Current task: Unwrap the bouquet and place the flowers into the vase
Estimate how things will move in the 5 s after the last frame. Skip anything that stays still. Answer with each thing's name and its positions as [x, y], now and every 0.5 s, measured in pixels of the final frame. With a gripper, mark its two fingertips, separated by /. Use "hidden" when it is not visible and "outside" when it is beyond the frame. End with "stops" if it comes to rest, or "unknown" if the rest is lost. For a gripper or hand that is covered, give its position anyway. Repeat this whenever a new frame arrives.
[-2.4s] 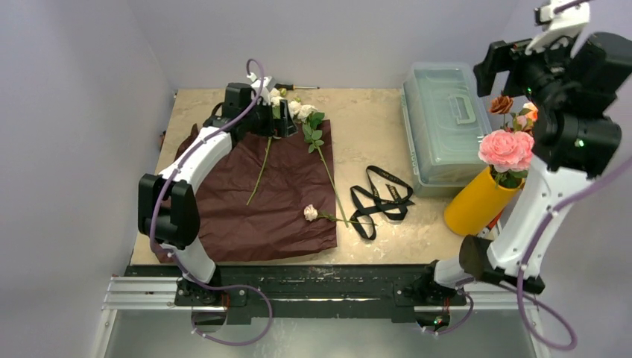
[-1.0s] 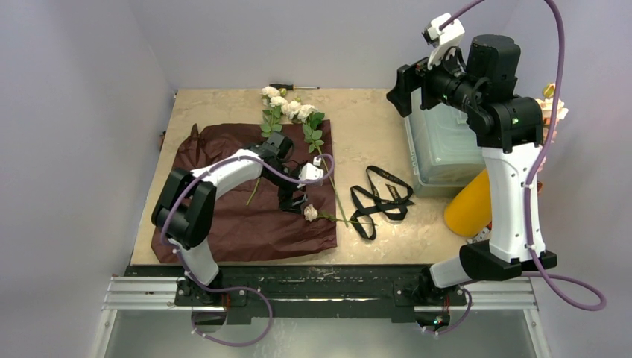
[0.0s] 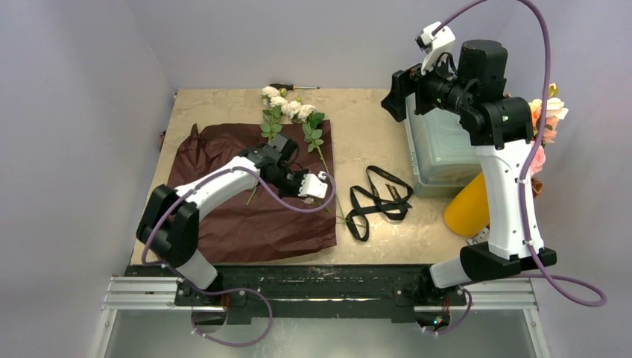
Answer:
small pale pink rose: [326, 208] [325, 188] [324, 168] [325, 170] [327, 174] [329, 174] [369, 152] [441, 145] [455, 136] [468, 129] [464, 131]
robot's left gripper: [305, 197]/[305, 197] [286, 147]/[286, 147] [304, 143]/[304, 143] [313, 153]/[313, 153] [315, 158]/[315, 158] [323, 150]/[311, 162] [323, 118]/[318, 153] [332, 109]/[335, 147] [334, 107]/[339, 145] [331, 109]/[337, 147] [329, 112]/[335, 149]
robot's right gripper: [383, 102]/[411, 87] [366, 128]/[381, 114] [328, 160]/[335, 147] [323, 170]/[328, 162] [323, 172]/[327, 165] [325, 169]/[325, 169] [363, 149]/[363, 149] [441, 136]/[441, 136] [456, 130]/[456, 130] [471, 119]/[471, 119] [463, 127]/[463, 127]

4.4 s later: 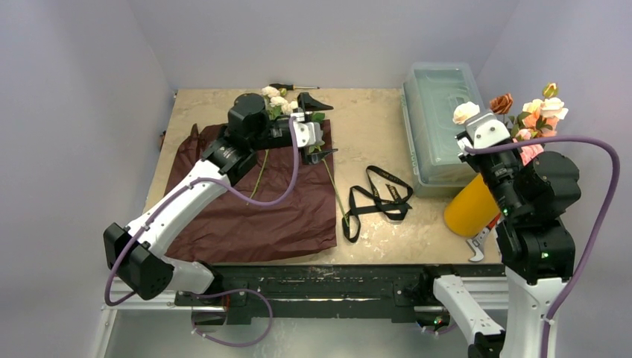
small pale pink rose: [469, 129] [464, 131] [465, 132] [470, 138] [476, 142] hidden hidden hidden hidden hidden hidden
robot's left gripper: [332, 109]/[338, 146] [330, 111]/[335, 149] [329, 114]/[335, 151] [329, 114]/[335, 151] [329, 115]/[334, 152] [329, 115]/[335, 152] [330, 116]/[335, 152] [331, 117]/[336, 153] [331, 115]/[337, 151] [331, 116]/[337, 152] [328, 127]/[341, 154]
robot's right gripper: [471, 119]/[471, 119] [464, 125]/[464, 125] [466, 127]/[466, 127] [465, 130]/[465, 130] [471, 133]/[471, 133] [472, 136]/[472, 136] [476, 144]/[476, 144] [480, 154]/[480, 154] [477, 164]/[482, 160] [462, 165]/[489, 143] [438, 142]/[469, 119]

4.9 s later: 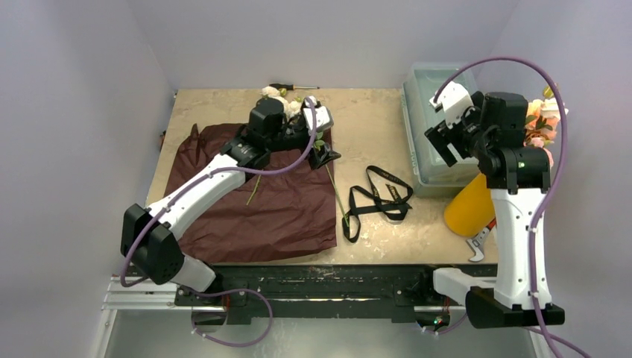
long-stemmed cream rose spray: [316, 140] [316, 140] [316, 140] [317, 140] [321, 138] [323, 131] [325, 119] [329, 65] [369, 75] [371, 83] [408, 83]
robot's left gripper: [329, 124]/[341, 153] [308, 149]/[329, 152] [320, 156]/[327, 153] [324, 162]/[330, 158] [330, 157]/[334, 152] [334, 152]/[335, 151] [336, 140]/[336, 140] [339, 95]/[339, 95] [363, 126]/[363, 126] [371, 144]/[371, 144] [361, 118]/[358, 144]
robot's right gripper: [443, 145]/[473, 123] [403, 125]/[431, 102] [402, 125]/[430, 102] [403, 127]/[431, 104] [403, 127]/[430, 105] [403, 128]/[430, 106] [399, 128]/[426, 106] [391, 117]/[419, 93] [368, 108]/[388, 88] [366, 101]/[367, 99] [396, 102]/[396, 102]

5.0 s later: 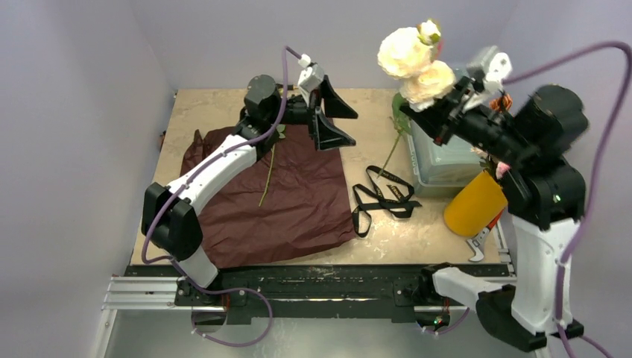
long-stemmed cream rose spray: [411, 83] [523, 71] [595, 65] [606, 84] [617, 103] [618, 109] [612, 107] [607, 109] [602, 110] [599, 112] [600, 116]
robot's left gripper: [357, 115]/[356, 140] [350, 111]/[352, 131] [350, 115]/[352, 135] [352, 114]/[353, 133] [362, 120]/[362, 137] [362, 120]/[362, 138] [364, 120]/[364, 138] [366, 119]/[367, 135] stops
robot's right gripper: [403, 102]/[403, 102] [504, 71]/[504, 71] outside outside outside outside [631, 97]/[631, 97] [627, 93]/[627, 93] [623, 92]/[623, 92] [617, 92]/[617, 92] [618, 102]/[618, 102]

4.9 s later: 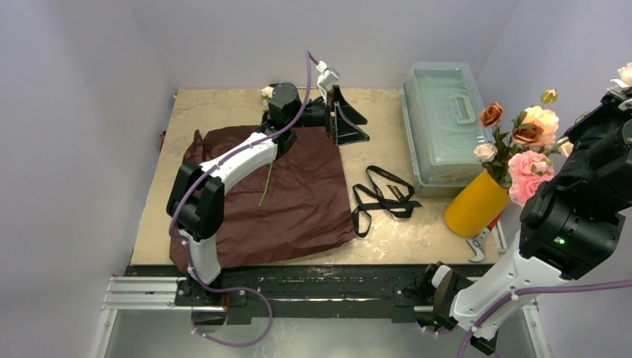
long-stemmed cream rose spray: [600, 117] [599, 112] [597, 116] [591, 113] [575, 108] [563, 115] [552, 122] [550, 125] [549, 127] [549, 130] [549, 133]
robot's left gripper: [367, 121]/[369, 135] [368, 122]/[370, 137] [370, 125]/[372, 140] [370, 126]/[372, 141] [369, 128]/[372, 143] [368, 128]/[372, 142] [358, 122]/[365, 134] [304, 105]/[324, 108] [288, 126]/[311, 127] [284, 128]/[307, 128] [252, 141]/[274, 140]
robot's right gripper: [619, 101]/[619, 101] [618, 93]/[618, 93] [614, 103]/[614, 103] [588, 116]/[588, 116] [560, 129]/[560, 129] [537, 131]/[554, 139] [507, 134]/[554, 149] [478, 153]/[526, 153] [480, 145]/[538, 141] [466, 121]/[509, 109] [474, 102]/[516, 88]

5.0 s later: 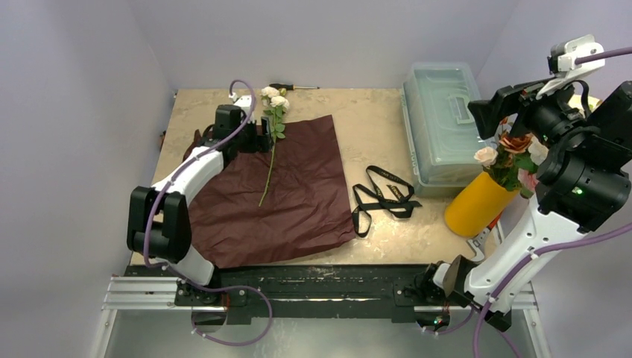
shorter cream rose spray: [274, 129] [274, 129] [275, 129] [283, 120] [297, 77] [329, 56] [375, 52] [411, 56] [438, 61] [469, 71] [497, 79]
robot's left gripper: [252, 143]/[273, 143] [265, 155]/[277, 156] [273, 148]/[280, 150] [280, 141]/[280, 141] [289, 116]/[289, 116] [320, 87]/[320, 87] [368, 97]/[368, 97] [390, 111]/[390, 112] [361, 99]/[368, 126] [345, 110]/[356, 133] [341, 107]/[352, 130]
robot's right gripper: [473, 101]/[515, 86] [448, 98]/[485, 82] [438, 104]/[472, 88] [435, 103]/[469, 88] [427, 93]/[457, 80] [411, 88]/[436, 71] [384, 88]/[400, 62] [382, 77]/[382, 77] [427, 97]/[427, 97] [476, 118]/[476, 118] [487, 106]/[487, 106]

